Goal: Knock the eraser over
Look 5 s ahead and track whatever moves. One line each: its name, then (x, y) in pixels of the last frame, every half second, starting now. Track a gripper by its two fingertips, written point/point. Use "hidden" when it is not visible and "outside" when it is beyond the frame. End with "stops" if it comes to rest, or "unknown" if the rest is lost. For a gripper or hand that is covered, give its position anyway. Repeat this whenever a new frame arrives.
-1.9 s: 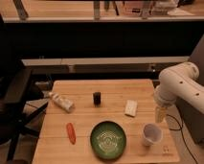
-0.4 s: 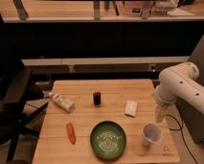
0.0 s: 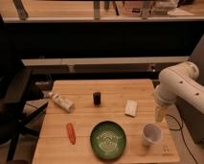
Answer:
robot's right gripper: (157, 117)/(151, 94) (150, 107)/(144, 86) (141, 104)/(135, 83) (137, 102)/(130, 82) (132, 101)/(125, 81) (130, 100)/(122, 81) (129, 100)/(121, 81) (127, 97)/(120, 82) (125, 96)/(119, 82) (121, 89)/(120, 86) (114, 89)/(113, 88)

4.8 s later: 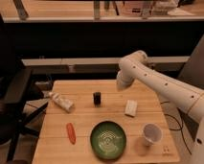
robot's right gripper: (118, 89)/(117, 88) (112, 89)/(111, 88) (102, 90)/(102, 89) (99, 91)/(98, 90) (97, 92)/(96, 91) (96, 92)/(95, 92) (95, 93)/(95, 92) (95, 93)/(94, 92) (94, 93)/(93, 92) (92, 93)/(91, 92) (92, 93)/(91, 92)

